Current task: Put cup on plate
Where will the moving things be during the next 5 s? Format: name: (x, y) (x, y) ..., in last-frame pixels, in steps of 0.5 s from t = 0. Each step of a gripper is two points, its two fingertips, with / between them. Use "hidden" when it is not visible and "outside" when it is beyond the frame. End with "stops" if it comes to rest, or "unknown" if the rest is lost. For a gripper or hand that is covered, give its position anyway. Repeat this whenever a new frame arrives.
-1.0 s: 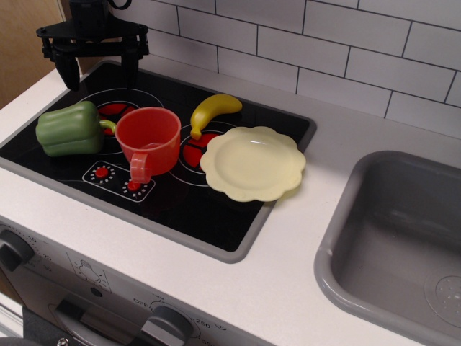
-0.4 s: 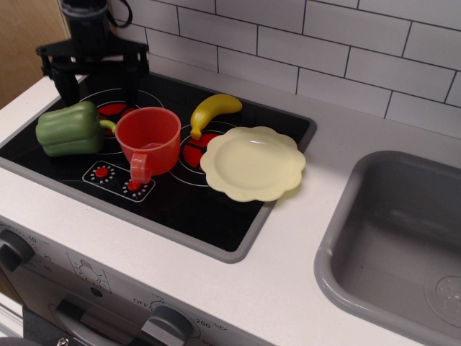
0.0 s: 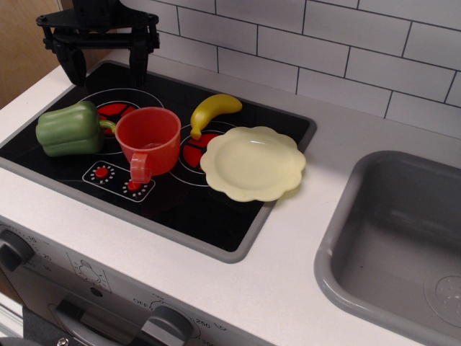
red plastic cup: (148, 142) (148, 142) (148, 142) (151, 138) (156, 132) (161, 126) (179, 125) (219, 133) (236, 140) (241, 143) (242, 144)
black robot gripper: (79, 85)/(139, 84) (74, 117)/(137, 124) (85, 158)/(148, 167) (105, 175)/(161, 183) (117, 175)/(160, 182) (129, 175)/(158, 181) (149, 176)/(170, 182) (182, 179)/(202, 187) (198, 186)/(218, 193) (205, 187)/(231, 196) (188, 179)/(247, 197)

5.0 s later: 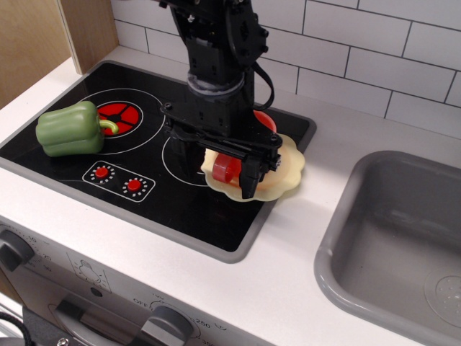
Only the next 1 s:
black robot gripper: (188, 179)/(247, 197) (163, 176)/(224, 200) (135, 185)/(194, 212)

